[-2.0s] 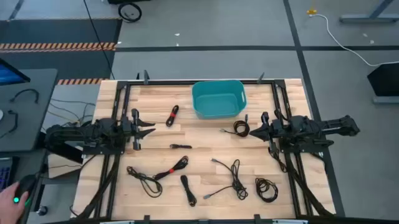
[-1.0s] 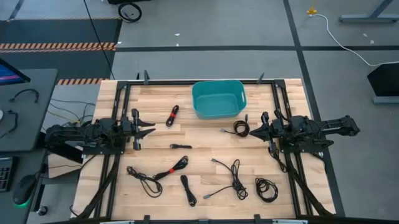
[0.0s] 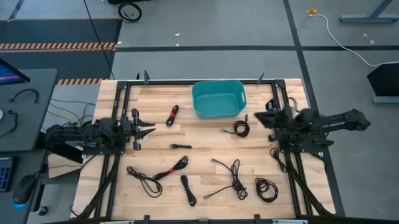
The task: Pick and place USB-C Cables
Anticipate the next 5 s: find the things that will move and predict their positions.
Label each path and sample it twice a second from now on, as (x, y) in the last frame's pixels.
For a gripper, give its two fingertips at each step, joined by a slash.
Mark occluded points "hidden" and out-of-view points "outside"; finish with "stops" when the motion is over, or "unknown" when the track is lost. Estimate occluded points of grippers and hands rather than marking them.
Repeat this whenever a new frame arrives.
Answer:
small coiled black cable: (239, 128) (239, 128) (239, 128) (239, 128) (218, 102) (228, 101) stops
large coiled black cable: (267, 190) (267, 190) (267, 190) (267, 190) (267, 190) (267, 190) (267, 190) (267, 190) (267, 190) (268, 190) (248, 158)
robot's right gripper: (251, 115)/(251, 115) (240, 136)/(241, 132) (240, 138)/(241, 132) (240, 139)/(241, 139) (213, 110)/(213, 110) (226, 108)/(228, 106) (224, 104)/(228, 98) (235, 159)/(237, 153) (263, 185)/(269, 179) (266, 185)/(268, 182) (253, 148)/(253, 148)

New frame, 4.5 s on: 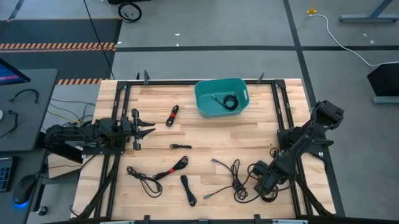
large coiled black cable: (268, 190) (248, 158) (228, 125) (209, 102) stops
short black cable bundle with red strap: (173, 116) (173, 116) (173, 116) (173, 116) (173, 116) (173, 116) (173, 116) (173, 116) (173, 116) (178, 116) (216, 101)
robot's left gripper: (155, 125)/(156, 129) (155, 125)/(156, 129) (155, 125)/(155, 128) (155, 125)/(155, 128) (155, 123)/(155, 126) (155, 119)/(155, 121) (163, 119)/(163, 119) (169, 116)/(176, 121) (171, 119)/(174, 122) (175, 118)/(176, 119) (215, 100)/(216, 102)
robot's right gripper: (266, 185)/(268, 182) (253, 148)/(253, 148) (222, 91)/(222, 91) (209, 100)/(209, 100) (206, 96)/(209, 92) (207, 113)/(210, 107) (219, 141)/(222, 135) (225, 143)/(228, 137) (228, 154)/(231, 148) (233, 159)/(236, 153) (234, 157)/(237, 150)

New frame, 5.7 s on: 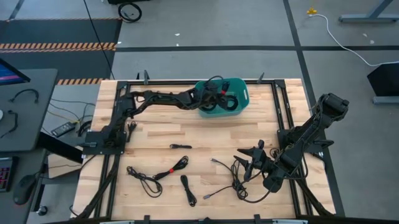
short black cable bundle with red strap: (223, 92) (227, 105) stops
loose black cable with splayed grey plugs: (233, 180) (233, 180) (233, 180) (233, 180) (232, 182) (231, 182) (234, 166) (240, 113) (233, 84) (233, 91) (234, 93)
robot's left gripper: (222, 95)/(224, 96) (222, 95)/(228, 99) (204, 106)/(208, 113) (180, 131)/(183, 136) (176, 134)/(179, 138) (179, 134)/(182, 138) stops
robot's right gripper: (234, 156)/(237, 150) (234, 156)/(237, 150) (233, 159)/(236, 153) (232, 178)/(233, 172) (239, 185)/(246, 179) (232, 190)/(236, 187) (238, 175)/(240, 174) (239, 111)/(241, 110) (231, 96)/(232, 95) (231, 102)/(234, 101) (228, 98)/(235, 94)

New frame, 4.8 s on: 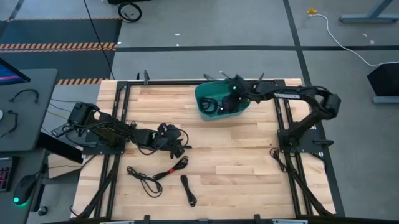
small thin black cable bundle: (181, 146) (181, 146) (181, 146) (181, 146) (185, 144) (197, 138) (207, 125) (208, 93) (208, 96) (207, 98) (206, 98)
robot's left gripper: (181, 135)/(183, 139) (179, 137)/(182, 141) (183, 154)/(183, 160) (179, 143)/(180, 152) (179, 145)/(179, 152) (179, 149)/(179, 150) (209, 122)/(210, 122) (209, 95)/(209, 95) (206, 96)/(206, 97) (210, 94)/(214, 98) (170, 113)/(174, 119)
robot's right gripper: (228, 100)/(234, 96) (226, 114)/(232, 108) (225, 155)/(227, 148) (228, 163)/(230, 156) (230, 166)/(232, 158) (231, 167)/(233, 159) (235, 158)/(238, 151) (235, 156)/(239, 149) (236, 155)/(239, 148) stops

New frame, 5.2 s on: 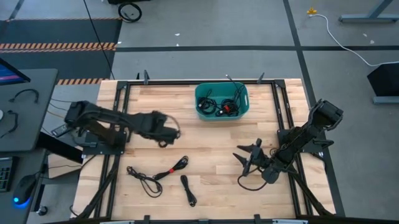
loosely looped black cable: (146, 182) (146, 182) (143, 183) (139, 184) (145, 180) (194, 156) (208, 98) (207, 89) (210, 93) (215, 102) (215, 103)
robot's left gripper: (151, 128)/(157, 132) (132, 164)/(130, 174) (138, 170)/(137, 179) (138, 175)/(138, 177) (131, 187)/(131, 189) (187, 160)/(187, 162) (210, 101)/(211, 102) (202, 96)/(204, 97) (201, 97)/(203, 99) (200, 98)/(206, 104) (198, 111)/(201, 118)
robot's right gripper: (233, 153)/(236, 146) (233, 154)/(236, 147) (233, 155)/(237, 148) (233, 155)/(237, 148) (233, 155)/(237, 148) (235, 158)/(238, 151) (237, 155)/(240, 149) (237, 155)/(240, 148) (236, 154)/(239, 148) (236, 155)/(239, 148) (230, 159)/(231, 153)

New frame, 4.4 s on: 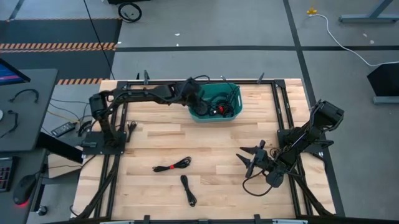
twisted black cable bundle: (279, 160) (279, 160) (279, 160) (279, 160) (279, 160) (261, 143) (240, 122) (218, 101) stops
robot's left gripper: (199, 99)/(204, 104) (198, 105)/(201, 112) (185, 120)/(187, 125) (180, 122)/(182, 127) (180, 122)/(183, 127) (180, 122)/(183, 127) (181, 122)/(183, 127) (181, 122)/(183, 127) (180, 122)/(183, 127) (180, 122)/(182, 127) (181, 128)/(183, 132)
robot's right gripper: (236, 154)/(239, 148) (231, 158)/(233, 153) (251, 159)/(255, 156) (268, 163)/(277, 159) (274, 160)/(279, 157) (266, 157)/(267, 157) (217, 114)/(218, 114) (216, 100)/(216, 100) (215, 102)/(218, 101) (217, 92)/(222, 90) (215, 114)/(219, 109)

